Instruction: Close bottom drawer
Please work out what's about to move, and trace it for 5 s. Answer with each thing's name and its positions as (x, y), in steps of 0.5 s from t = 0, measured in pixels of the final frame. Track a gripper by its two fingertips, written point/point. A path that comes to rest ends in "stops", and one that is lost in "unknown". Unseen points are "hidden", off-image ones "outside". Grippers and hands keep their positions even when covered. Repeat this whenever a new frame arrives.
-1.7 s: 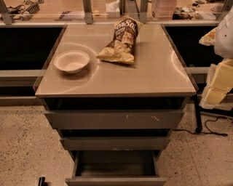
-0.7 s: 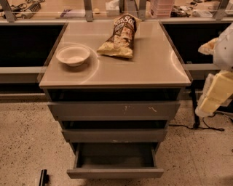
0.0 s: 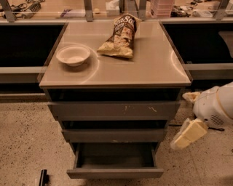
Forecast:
robot gripper with yellow fingers: (183, 96)/(174, 146) (180, 98)/(170, 140) (177, 104)/(170, 131) (172, 113)/(171, 121) (169, 121)/(169, 123) (164, 129)/(165, 131) (156, 141)/(157, 142) (155, 145)/(156, 147) (152, 156)/(153, 158) (149, 166)/(150, 167) (147, 168)/(148, 170)

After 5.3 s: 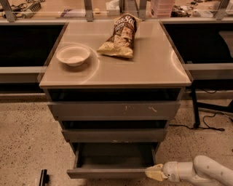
gray drawer: (115, 159) (115, 159) (115, 159) (115, 159) (115, 159) (115, 158) (115, 156) (115, 153) (115, 150) (115, 148) (115, 148)
robot gripper with yellow fingers: (145, 171)/(146, 173) (144, 172)/(145, 174) (143, 173)/(143, 174) (142, 173)/(143, 174) (142, 173)/(143, 174) (143, 173)/(143, 174) (142, 172)/(143, 174) (143, 168)/(143, 170) (143, 165)/(144, 167) (143, 163)/(144, 164) (141, 162)/(142, 164)

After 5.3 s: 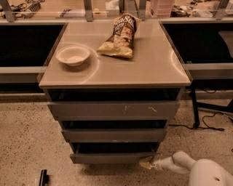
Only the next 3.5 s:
robot gripper with yellow fingers: (139, 162)/(140, 164) (141, 158)/(142, 160) (143, 155)/(144, 157) (144, 153)/(145, 154) (145, 154)/(146, 156) (147, 157)/(148, 159) (147, 161)/(148, 163) (147, 164)/(147, 166)

